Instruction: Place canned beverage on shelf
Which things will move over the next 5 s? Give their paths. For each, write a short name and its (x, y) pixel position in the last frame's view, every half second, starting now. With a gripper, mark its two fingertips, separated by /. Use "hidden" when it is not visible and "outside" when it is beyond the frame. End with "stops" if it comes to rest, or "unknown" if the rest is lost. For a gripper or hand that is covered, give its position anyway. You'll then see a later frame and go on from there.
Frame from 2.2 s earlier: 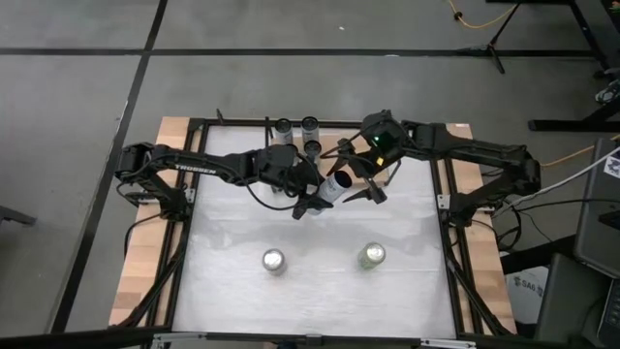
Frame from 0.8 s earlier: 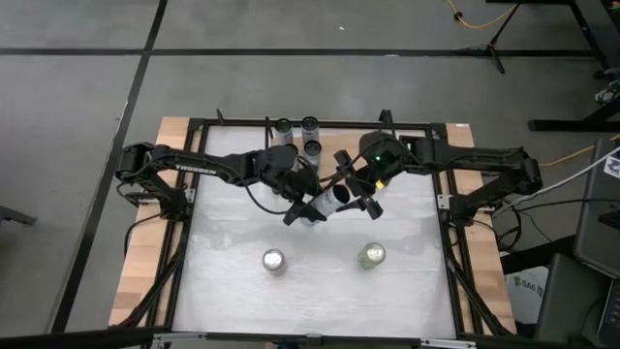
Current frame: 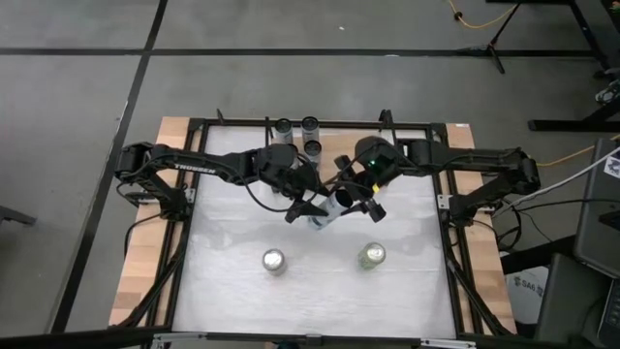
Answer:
tall silver can with black lid: (330, 208) (346, 195) (351, 160) (344, 133) (335, 134) stops
robot's left gripper: (333, 197)/(328, 214) (319, 198)/(317, 213) (298, 189)/(297, 206) (290, 192)/(290, 209) (295, 193)/(294, 211) (296, 198)/(295, 216) stops
robot's right gripper: (339, 213)/(329, 196) (350, 200)/(343, 183) (353, 165)/(351, 148) (346, 138)/(345, 123) (337, 134)/(336, 120) (336, 135)/(335, 121) (336, 136)/(335, 121) (336, 138)/(335, 119) (340, 135)/(339, 115) (344, 144)/(341, 123) (336, 180)/(331, 158)

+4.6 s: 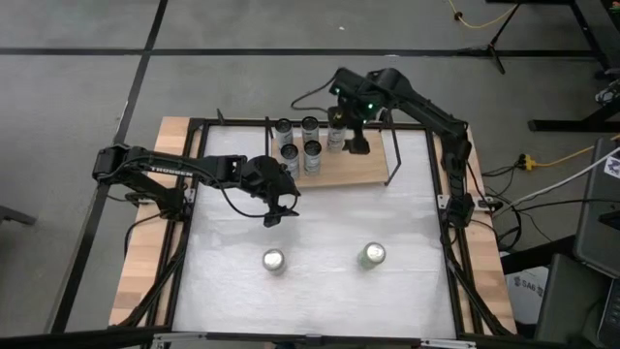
robot's left gripper: (301, 196)/(299, 214) (301, 200)/(298, 218) (300, 205)/(297, 223) (299, 213)/(295, 232) (297, 227)/(290, 246) stops
robot's right gripper: (344, 150)/(341, 129) (336, 186)/(331, 162) (338, 227)/(336, 201) (357, 257)/(361, 230) (375, 267)/(381, 243) (376, 266)/(381, 243) (372, 266)/(374, 243) (366, 265)/(368, 242) (366, 265)/(368, 242) (367, 265)/(369, 244) (362, 255)/(365, 236)

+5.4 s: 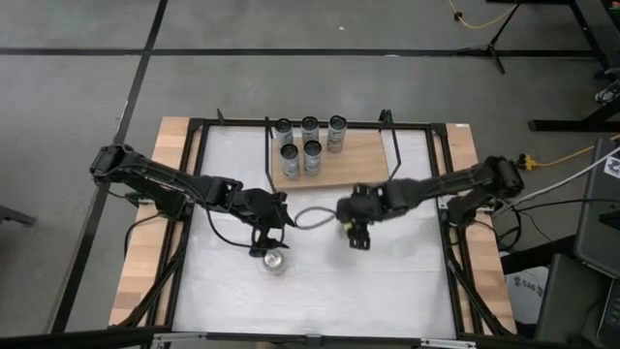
green can: (350, 222) (346, 200) (343, 179) (339, 157) (339, 161) stops
robot's right gripper: (347, 232)/(349, 212) (338, 185)/(341, 166) (342, 164)/(346, 147) (337, 162)/(341, 146) (336, 166)/(340, 150) (336, 167)/(340, 150) (336, 169)/(340, 150) (336, 169)/(340, 150) (340, 168)/(344, 149) (343, 167)/(348, 148) (347, 155)/(352, 134)

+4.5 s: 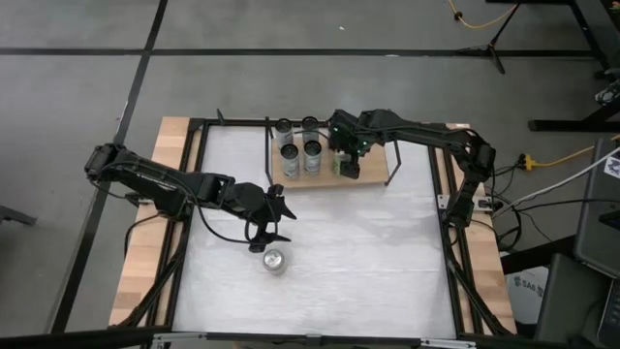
robot's left gripper: (296, 220)/(291, 240) (296, 220)/(291, 240) (285, 233)/(281, 252) (259, 244)/(252, 263) (238, 241)/(230, 261) stops
robot's right gripper: (343, 167)/(348, 148) (347, 155)/(352, 134) (334, 165)/(340, 148) (310, 202)/(310, 180) (277, 253)/(274, 224) (267, 275)/(270, 247) (266, 272)/(270, 245) (268, 268)/(271, 242) (272, 270)/(274, 246) (269, 272)/(272, 248) (267, 272)/(270, 249)

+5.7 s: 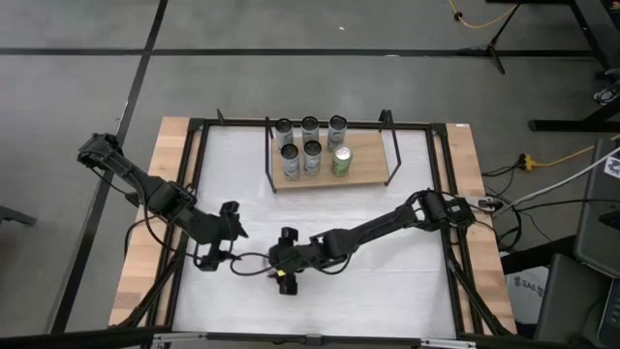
silver and red can: (274, 262) (290, 249) (308, 232) (346, 197) (378, 152) (375, 142) (371, 148) (367, 153) stops
robot's left gripper: (247, 238)/(241, 258) (255, 249)/(246, 270) (260, 247)/(251, 268) (291, 199)/(283, 222) (281, 174)/(278, 194) (258, 175)/(257, 194) (252, 179)/(250, 198) stops
robot's right gripper: (267, 274)/(269, 254) (277, 262)/(279, 242) (302, 242)/(304, 221) (337, 205)/(339, 182) (369, 165)/(373, 143) (368, 148)/(371, 130) (362, 150)/(366, 135) (361, 156)/(365, 142) stops

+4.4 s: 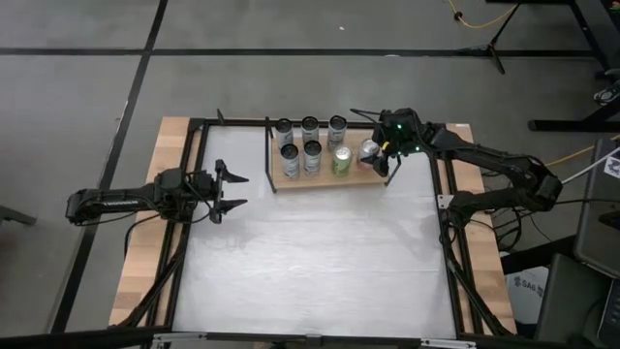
robot's right gripper: (361, 159)/(366, 144) (361, 159)/(366, 144) (361, 159)/(366, 144) (361, 161)/(366, 143) (366, 152)/(370, 131) (371, 168)/(372, 145) (369, 184)/(371, 161) (392, 189)/(394, 166) (403, 193)/(404, 170) (393, 194)/(393, 173) (389, 184)/(393, 168)

